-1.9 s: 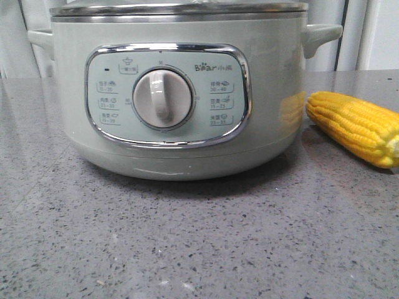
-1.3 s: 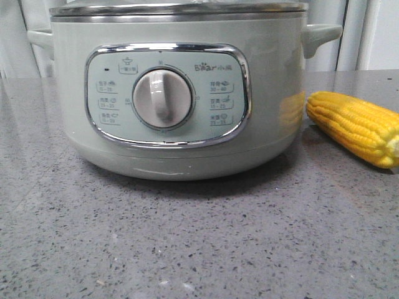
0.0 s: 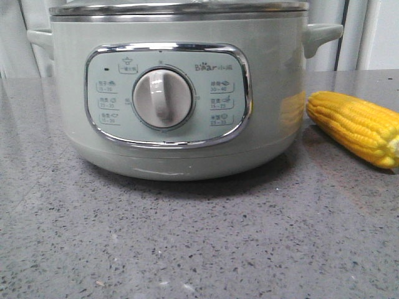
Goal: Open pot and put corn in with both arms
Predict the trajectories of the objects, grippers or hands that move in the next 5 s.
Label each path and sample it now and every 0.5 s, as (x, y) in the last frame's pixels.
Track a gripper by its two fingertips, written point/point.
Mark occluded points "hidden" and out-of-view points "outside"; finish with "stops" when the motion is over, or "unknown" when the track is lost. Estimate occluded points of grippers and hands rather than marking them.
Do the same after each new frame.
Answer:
yellow corn cob: (358, 128) (358, 128) (358, 128) (358, 128) (358, 128) (358, 128) (358, 128) (358, 128) (355, 126) (351, 124) (347, 122)
pale green electric pot: (181, 93) (181, 93) (181, 93) (181, 93) (181, 93) (181, 93) (180, 93) (179, 92) (175, 91) (171, 91) (167, 91)

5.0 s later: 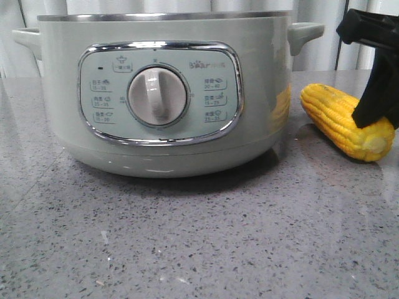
glass pot lid: hidden hidden hidden hidden (17, 125) (22, 146) (24, 152) stops
yellow corn cob: (347, 122) (379, 85) hidden hidden (201, 2) hidden hidden hidden hidden hidden hidden
right gripper: (358, 124)/(394, 126) outside outside outside outside (236, 10)/(243, 4) (236, 11)/(244, 4) outside outside outside outside

